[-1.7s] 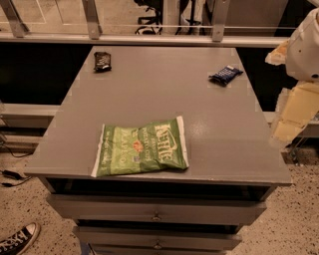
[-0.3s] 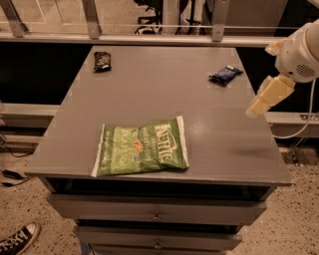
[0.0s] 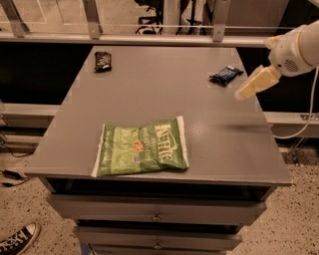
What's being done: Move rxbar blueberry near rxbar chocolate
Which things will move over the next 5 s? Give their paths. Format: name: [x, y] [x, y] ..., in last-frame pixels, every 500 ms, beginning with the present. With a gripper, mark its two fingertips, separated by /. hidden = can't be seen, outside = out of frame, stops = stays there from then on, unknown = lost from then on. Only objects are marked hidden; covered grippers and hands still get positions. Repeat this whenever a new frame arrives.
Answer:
blue rxbar blueberry bar: [226, 75] [226, 75] [226, 75] [226, 75] [226, 75] [226, 75] [228, 74] [231, 74] [234, 75] [232, 74] [211, 64]
robot gripper: [238, 96]/[266, 43] [230, 89]/[261, 44] [221, 85]/[255, 46] [213, 84]/[249, 50] [210, 85]/[245, 55] [208, 86]/[242, 60] [214, 79]/[235, 63] [222, 74]/[230, 66] [226, 74]/[231, 67] [224, 71]/[227, 67] [201, 60]/[203, 57]

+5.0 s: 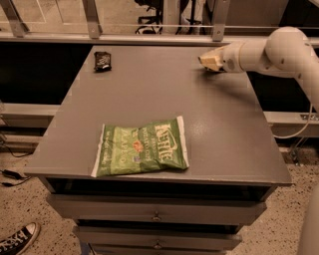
blue rxbar blueberry bar: [211, 64] [181, 56] [163, 57] [155, 63] [144, 73] [137, 76] [129, 75] [123, 73] [118, 70] stops
robot gripper: [201, 60]/[203, 57] [174, 48]/[176, 44] [158, 46]/[160, 43] [148, 54]/[150, 50] [135, 71]/[137, 67] [126, 77]/[127, 72] [117, 78]/[119, 73] [110, 76]/[111, 71] [105, 74]/[106, 69] [104, 75]/[106, 70] [105, 78]/[106, 62]

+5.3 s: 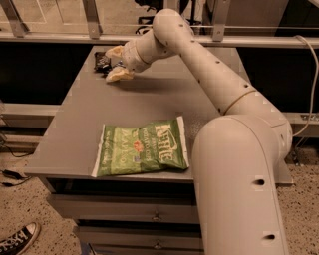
robot gripper: [107, 80]/[106, 54] [108, 82]/[108, 46] [109, 82]/[108, 47] [109, 82]/[107, 48] [109, 83]/[108, 44] [109, 84]/[107, 46] [108, 84]/[106, 51] [110, 79]/[109, 59] [117, 67]/[118, 62] [175, 41]/[177, 36] [211, 36]/[214, 32]

